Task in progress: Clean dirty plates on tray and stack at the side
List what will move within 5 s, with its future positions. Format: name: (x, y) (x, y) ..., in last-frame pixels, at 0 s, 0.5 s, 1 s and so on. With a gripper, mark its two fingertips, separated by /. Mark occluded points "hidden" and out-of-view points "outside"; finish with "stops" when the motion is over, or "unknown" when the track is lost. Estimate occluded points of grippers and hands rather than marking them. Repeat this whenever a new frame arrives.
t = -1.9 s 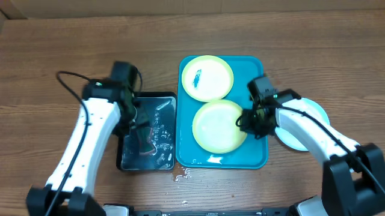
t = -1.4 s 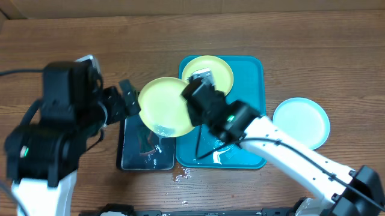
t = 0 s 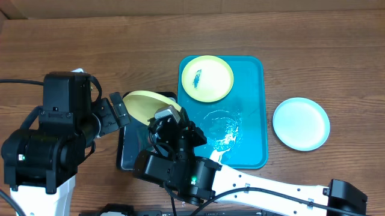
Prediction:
yellow plate: (153, 109) (154, 108) (154, 108) (158, 105) (165, 99) (231, 84) (289, 105) (300, 124) stops
yellow plate: (208, 79) (208, 79) (208, 79) (208, 79) (208, 79) (208, 79) (208, 79) (208, 79) (208, 79) (208, 79) (213, 86)
robot's left gripper: (82, 121)/(120, 106) (57, 137)/(97, 115) stops
robot's right gripper: (186, 110)/(186, 110) (187, 110)/(187, 110) (187, 110)/(187, 110) (187, 110)/(187, 110) (189, 107)/(189, 107) (252, 84)/(252, 84) (324, 133)/(324, 133) (311, 127)/(322, 140) (247, 71)/(261, 72) (229, 74)/(245, 75) (238, 85)/(238, 85)

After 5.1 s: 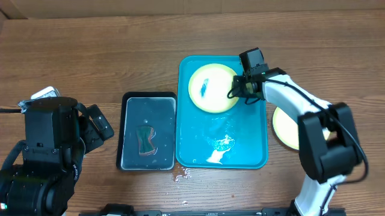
yellow plate: (215, 88) (230, 106) (219, 128) stops
green sponge: (146, 140) (146, 140) (146, 140) (146, 140) (146, 140) (146, 140) (146, 138) (145, 141) (146, 142) (146, 145) (142, 127)
robot's left gripper: (57, 136)/(97, 114) (57, 137)/(96, 114) (57, 136)/(96, 114) (87, 126)/(122, 110) (125, 142)/(147, 135) (144, 141)/(144, 141) (138, 137)/(150, 133) (148, 150)/(148, 149) (137, 138)/(156, 133) (143, 146)/(144, 146) (141, 129)/(142, 129)
robot's right gripper: (242, 90)/(242, 90) (261, 107)/(261, 107) (245, 131)/(246, 131) (241, 122)/(250, 123) (245, 123)/(256, 123) (246, 123)/(257, 123) (247, 125)/(258, 125) (247, 124)/(258, 125) (247, 125)/(258, 126) (258, 122)/(270, 125) (249, 122)/(261, 125)

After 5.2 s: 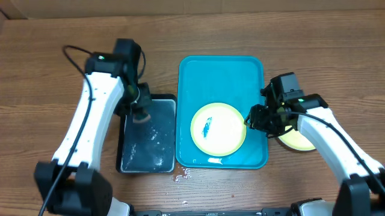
green sponge: (141, 114) (166, 116) (191, 119) (202, 123) (203, 126) (218, 125) (218, 132) (222, 133) (227, 134) (215, 133) (192, 130)
robot's left gripper: (139, 110)/(139, 110) (146, 101)/(146, 101) (181, 99)/(181, 99) (213, 120)/(213, 120) (187, 122)/(187, 122) (222, 125)/(222, 125) (189, 133)/(189, 133) (190, 124)/(191, 124) (230, 128)/(230, 128) (221, 144)/(221, 144) (189, 134)/(189, 134)
robot's right gripper: (246, 123)/(257, 126) (239, 129)/(246, 130) (239, 133)/(239, 133) stops

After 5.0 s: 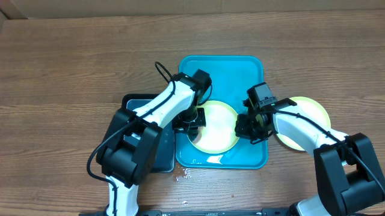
yellow plate: (214, 127) (214, 128) (214, 128) (214, 129) (213, 129) (213, 130) (214, 127) (193, 112) (160, 109) (149, 114) (149, 114)
green sponge: (192, 130) (211, 131) (229, 133) (212, 136) (177, 128) (148, 130) (148, 141) (148, 138) (148, 138) hidden hidden
robot's left gripper: (189, 134)/(189, 134) (208, 116)/(208, 116) (233, 135)/(233, 135) (211, 146)/(212, 146) (181, 123)/(182, 123) (142, 130)/(142, 130) (140, 134)/(153, 130) (109, 115)/(144, 101) (99, 125)/(135, 111) stops
robot's right gripper: (239, 134)/(239, 135) (239, 135)/(239, 135) (240, 135)/(240, 135) (239, 135)/(239, 135) (239, 135)/(239, 135) (239, 135)/(239, 135) (243, 140)/(243, 140) (221, 101)/(222, 101) (190, 103)/(190, 103) (184, 108)/(184, 108) (183, 111)/(183, 111)

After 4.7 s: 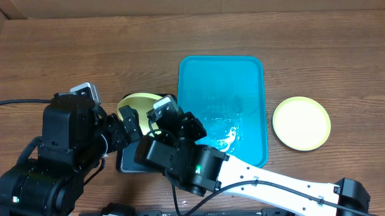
yellow plate: (147, 115) (150, 114) (150, 114) (151, 113) (151, 113) (152, 114) (156, 110) (224, 70) (285, 108) (300, 121) (302, 122)
robot's right gripper: (182, 110)/(182, 110) (185, 111)/(185, 111) (186, 110)/(186, 110) (186, 111)/(186, 110) (187, 109)/(187, 109) (187, 107)/(187, 107) (192, 106)/(192, 106) (255, 86)/(255, 86) (321, 127)/(321, 127) (319, 144)/(320, 144) (319, 113)/(333, 126)

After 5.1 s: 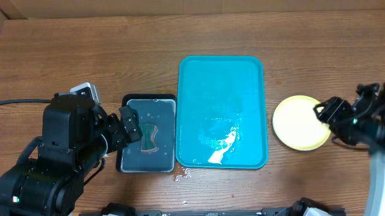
robot's left gripper: (99, 128)/(135, 114) (99, 128)/(135, 114) (99, 128)/(135, 114) (99, 128)/(135, 113) (99, 128)/(135, 114) (99, 128)/(135, 114) (99, 128)/(135, 114) (92, 116)/(130, 105) (93, 117)/(131, 118) (110, 121)/(144, 126) (118, 125)/(149, 129)
robot's right gripper: (310, 109)/(325, 120) (276, 160)/(303, 154) (282, 149)/(313, 141) (277, 147)/(308, 142) (274, 132)/(304, 125) (271, 126)/(300, 119) stops

